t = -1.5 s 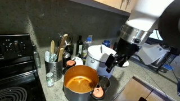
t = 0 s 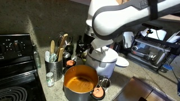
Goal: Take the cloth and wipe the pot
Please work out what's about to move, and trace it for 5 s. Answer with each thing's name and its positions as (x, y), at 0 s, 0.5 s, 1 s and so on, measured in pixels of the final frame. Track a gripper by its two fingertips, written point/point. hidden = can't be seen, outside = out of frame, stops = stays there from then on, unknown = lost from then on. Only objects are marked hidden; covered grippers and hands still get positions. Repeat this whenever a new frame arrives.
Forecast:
gripper: (90, 53)/(80, 57) (87, 50)/(78, 54) (83, 52)/(75, 55) (80, 52)/(72, 55) (79, 49)/(72, 52) (80, 50)/(73, 55) (82, 54)/(76, 58) (80, 58)/(74, 63) (80, 61)/(76, 64) (79, 62)/(79, 62) (80, 60)/(80, 61)

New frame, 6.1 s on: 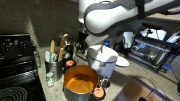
white cloth with dark stripe: (81, 61) (83, 65) (83, 70) (83, 76) (82, 80) (82, 83) (80, 85) (75, 87) (77, 88) stops
copper-lined pot with orange handles: (81, 83) (81, 83) (81, 83) (81, 83) (82, 86) (82, 88) (81, 89) (78, 90) stops
gripper: (83, 53)/(83, 53) (86, 51)/(86, 51) (89, 61)/(89, 61) (90, 81)/(90, 81) (92, 95)/(92, 95) (91, 85)/(91, 85) (75, 86)/(75, 86) (74, 100)/(74, 100) (85, 82)/(85, 82) (73, 88)/(73, 88) (80, 91)/(80, 91)

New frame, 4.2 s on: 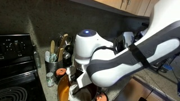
white cloth with dark stripe: (78, 88) (77, 88) (76, 88) (74, 89) (72, 89) (71, 89) (74, 88) (77, 81) (81, 68) (81, 63) (79, 64)
gripper: (81, 82)/(81, 82) (72, 93)/(72, 94) (85, 84)/(85, 84) (79, 83)/(78, 83) (68, 96)/(68, 96) (79, 98)/(79, 98) (83, 85)/(83, 85) (83, 68)/(82, 68) (85, 49)/(84, 49) (84, 37)/(84, 37) (83, 44)/(83, 44)

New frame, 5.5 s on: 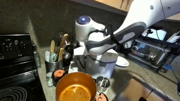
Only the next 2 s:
gripper: (82, 52)/(82, 52) (82, 53)/(78, 53) (84, 52)/(73, 53) (92, 54)/(78, 56) (103, 58)/(89, 62)

